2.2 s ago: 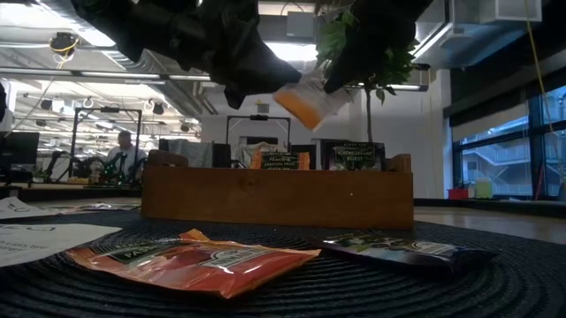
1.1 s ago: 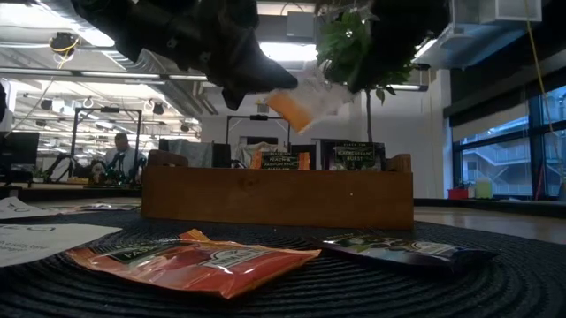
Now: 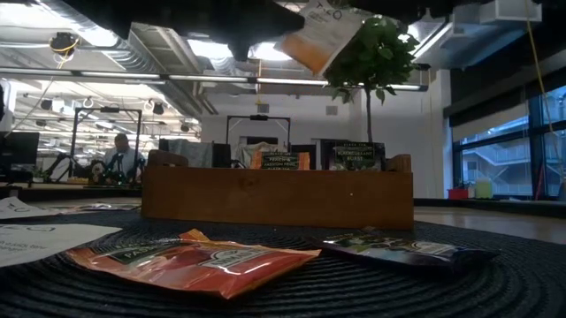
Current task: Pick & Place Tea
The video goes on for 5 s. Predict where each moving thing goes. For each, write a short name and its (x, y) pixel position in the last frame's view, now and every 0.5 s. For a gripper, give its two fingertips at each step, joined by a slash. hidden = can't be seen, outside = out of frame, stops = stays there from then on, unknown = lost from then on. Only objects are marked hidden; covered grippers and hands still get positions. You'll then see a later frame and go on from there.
white and orange Tazo tea packet: (320, 37) (321, 24) (321, 18) (320, 22) (322, 36) (316, 41) (310, 43) (287, 49) (248, 54) (229, 71) (237, 118)
robot's left gripper: (303, 22)/(303, 22) (303, 7)/(303, 7) outside outside (303, 11)/(303, 6) (307, 16)/(308, 6) (309, 16)/(309, 9) (309, 12)/(309, 12) outside (223, 44)/(223, 44) (233, 94)/(233, 94)
robot's right gripper: outside/(343, 2) outside/(323, 1) outside outside (318, 4)/(318, 5) (318, 5)/(318, 5) (306, 11)/(306, 11) (306, 18)/(306, 21) (313, 10)/(312, 21) (314, 13)/(313, 24) (316, 25)/(315, 36)

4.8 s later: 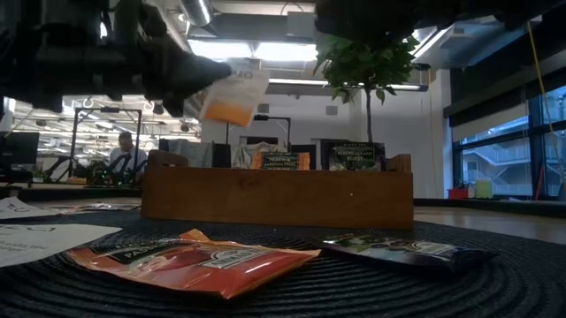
white and orange Tazo tea packet: (235, 94) (235, 133) (231, 148) (229, 152) (220, 167) (215, 176) stops
robot's left gripper: (230, 71)/(230, 71) (233, 106)/(233, 106) (231, 120)/(231, 120) (231, 120)/(231, 120) (231, 119)/(231, 117) (233, 90)/(233, 84) (216, 77)/(211, 68) (183, 98)/(179, 91) (138, 145)/(142, 143) (150, 144)/(153, 141) (141, 158)/(143, 156)
robot's right gripper: (314, 15)/(313, 27) (317, 29)/(315, 40) (318, 34)/(316, 44) (318, 34)/(317, 44) (319, 36)/(317, 46) (320, 40)/(318, 49) (320, 42)/(318, 50) (325, 63)/(322, 68) (327, 67)/(324, 71) (332, 74)/(327, 78) (334, 77)/(328, 81)

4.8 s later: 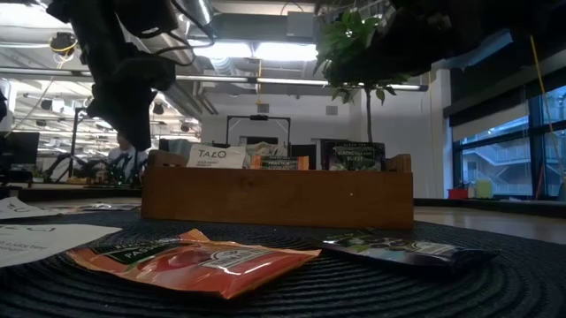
dark purple blackcurrant tea packet: (103, 208) (103, 208) (103, 208) (103, 208) (107, 206) (111, 204) (136, 194) (183, 146) (229, 99) (259, 66) (263, 59)
robot's left gripper: (144, 149)/(148, 147) (134, 179)/(137, 179) (133, 184)/(136, 185) (145, 181)/(151, 183) (143, 189)/(148, 190) (137, 214)/(139, 216) (142, 215)/(142, 215) (174, 154)/(174, 154) (249, 76)/(249, 76) (276, 60)/(276, 60) (279, 53)/(279, 53)
robot's right gripper: (333, 75)/(328, 79) (334, 77)/(329, 81) (334, 78)/(329, 81) (334, 78)/(329, 82) (334, 78)/(329, 82) (334, 79)/(329, 82) (334, 79)/(329, 82) (334, 79)/(329, 82) (312, 58)/(315, 67) (308, 51)/(312, 61) (305, 40)/(308, 52)

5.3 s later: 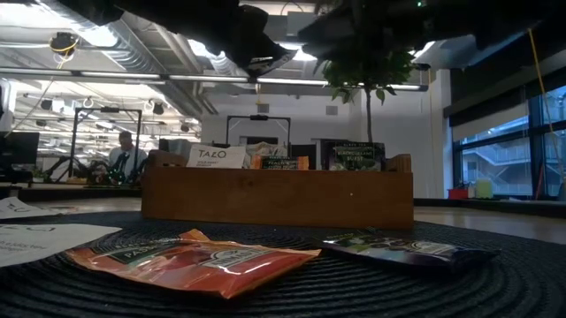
dark purple blackcurrant tea packet: (264, 57) (263, 56) (262, 56) (267, 62) (270, 64) (272, 79) (337, 74) (351, 126) (356, 153) (356, 159) (356, 175)
robot's left gripper: (279, 51)/(279, 51) (279, 45)/(279, 45) (279, 45)/(279, 45) (278, 46)/(278, 46) (277, 46)/(278, 47) (249, 37)/(253, 39) stops
robot's right gripper: (295, 38)/(300, 51) (285, 43)/(290, 55) (271, 47)/(277, 58) (274, 53)/(281, 62) (276, 57)/(277, 59) (277, 67)/(277, 67) (332, 59)/(332, 60) (348, 125)/(347, 125) (347, 143)/(346, 144) (347, 144)/(346, 144) (345, 131)/(345, 131)

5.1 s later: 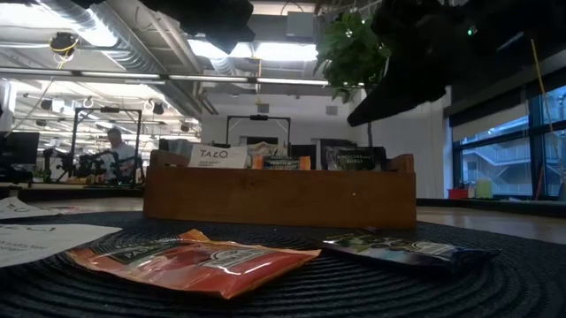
robot's left gripper: (250, 35)/(253, 36) (259, 33)/(261, 34) (262, 32)/(264, 33) (268, 28)/(271, 30) (268, 29)/(270, 30) (267, 37)/(269, 38) (267, 37)/(269, 38) (267, 37)/(269, 38) (267, 37)/(269, 38) (267, 37)/(269, 38) (249, 41)/(251, 43)
robot's right gripper: (347, 121)/(347, 122) (534, 111)/(506, 127) outside outside outside outside outside outside outside outside (442, 76)/(442, 77)

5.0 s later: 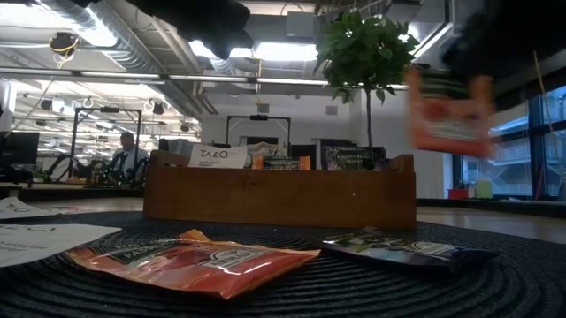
orange peach tea packet: (451, 112) (321, 79) (307, 111) (293, 143) (281, 170) (281, 180) (281, 185) stops
robot's left gripper: (249, 41)/(251, 43) (235, 36)/(237, 37) (233, 34)/(236, 36) (233, 37)/(235, 39) (233, 37)/(235, 39) (233, 37)/(235, 39) (235, 42)/(238, 43) (248, 73)/(250, 74) (248, 76)/(250, 77) (246, 78)/(248, 80) (245, 81)/(247, 82)
robot's right gripper: (442, 76)/(442, 77) (330, 56)/(330, 56) (286, 114)/(286, 114) (288, 144)/(288, 144) (287, 145)/(287, 145) (312, 114)/(313, 115) (398, 114)/(395, 113) (372, 135)/(371, 129) (347, 142)/(346, 137) (331, 168)/(330, 164) (332, 181)/(328, 174)

